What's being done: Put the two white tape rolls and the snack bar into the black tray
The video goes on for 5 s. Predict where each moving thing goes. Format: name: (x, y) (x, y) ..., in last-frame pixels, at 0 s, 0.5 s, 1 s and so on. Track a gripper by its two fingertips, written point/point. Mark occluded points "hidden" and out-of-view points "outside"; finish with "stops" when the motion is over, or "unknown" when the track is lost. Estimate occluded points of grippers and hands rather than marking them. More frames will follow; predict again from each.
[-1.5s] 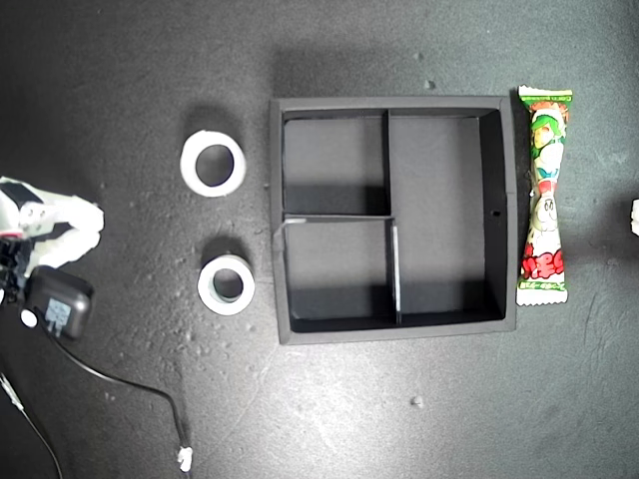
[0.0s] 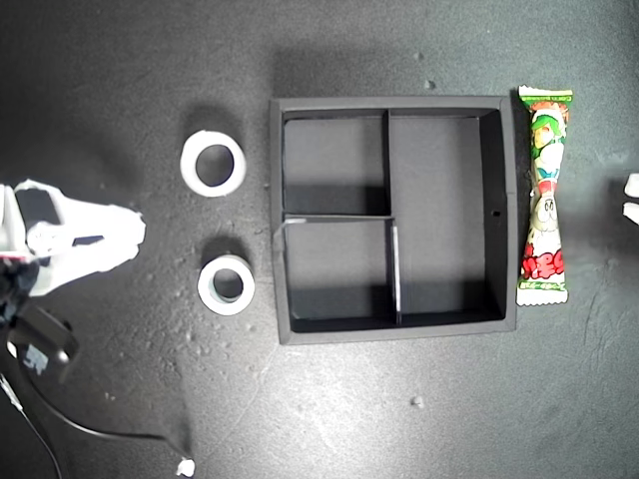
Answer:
narrow white tape roll: (213, 164) (213, 164) (213, 164) (213, 162) (244, 141) (315, 150) (337, 153) hidden (326, 173) stops
colorful wrapped snack bar: (544, 196) (544, 196) (544, 196) (544, 196) (550, 195) (586, 183) (546, 180) (511, 194) (529, 184) (488, 185) (446, 187)
robot's left gripper: (129, 244)/(130, 240) (165, 202)/(175, 184) (186, 190)/(199, 171) (189, 175)/(195, 165) (217, 155)/(219, 151) (299, 170)/(302, 166) (302, 174)/(306, 170) (308, 199)/(324, 179) (230, 209)/(242, 190) (181, 364)/(195, 346) (207, 336)/(217, 318)
robot's right gripper: (620, 207)/(621, 200) (591, 194)/(591, 193) (606, 247)/(612, 223) (580, 238)/(560, 220) (548, 205)/(526, 190) (589, 188)/(587, 185) (516, 170)/(516, 167) (489, 197)/(489, 194) (525, 181)/(526, 178) (493, 143)/(493, 141) (427, 190)/(426, 190)

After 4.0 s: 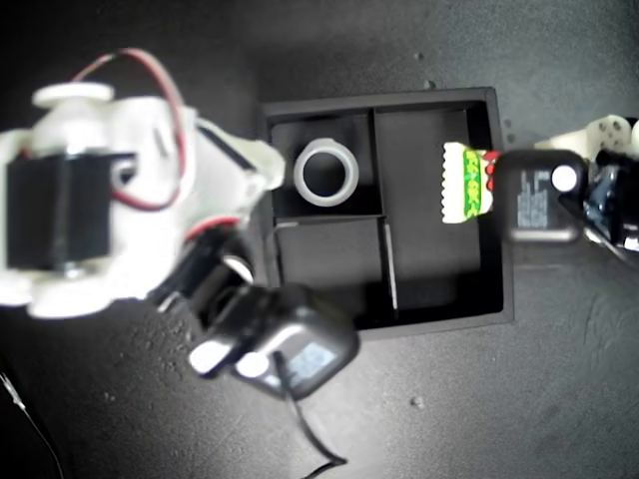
wide white tape roll: (227, 284) (227, 284) (227, 284) (224, 284) (221, 284) (243, 284) (281, 284) (320, 284) (339, 277) (339, 288) (339, 288)
colorful wrapped snack bar: (529, 184) (488, 185) (446, 187) (443, 185) (439, 182) (435, 185) (432, 190) (429, 195) stops
robot's left gripper: (230, 209)/(242, 190) (181, 364)/(195, 346) (207, 336)/(217, 318) (211, 316)/(220, 299) (211, 310)/(220, 293) (201, 291)/(202, 287) (247, 286)/(250, 282) (311, 282)/(314, 279) (308, 294)/(328, 270) (250, 288)/(260, 273) (112, 237)/(112, 236)
robot's right gripper: (525, 181)/(526, 178) (493, 143)/(493, 141) (427, 190)/(426, 190) (419, 186)/(418, 186) (419, 186)/(418, 186) (438, 184)/(416, 181) (535, 135)/(533, 132) (604, 147)/(604, 147) (612, 154)/(612, 154) (624, 159)/(624, 159) (635, 192)/(635, 192)

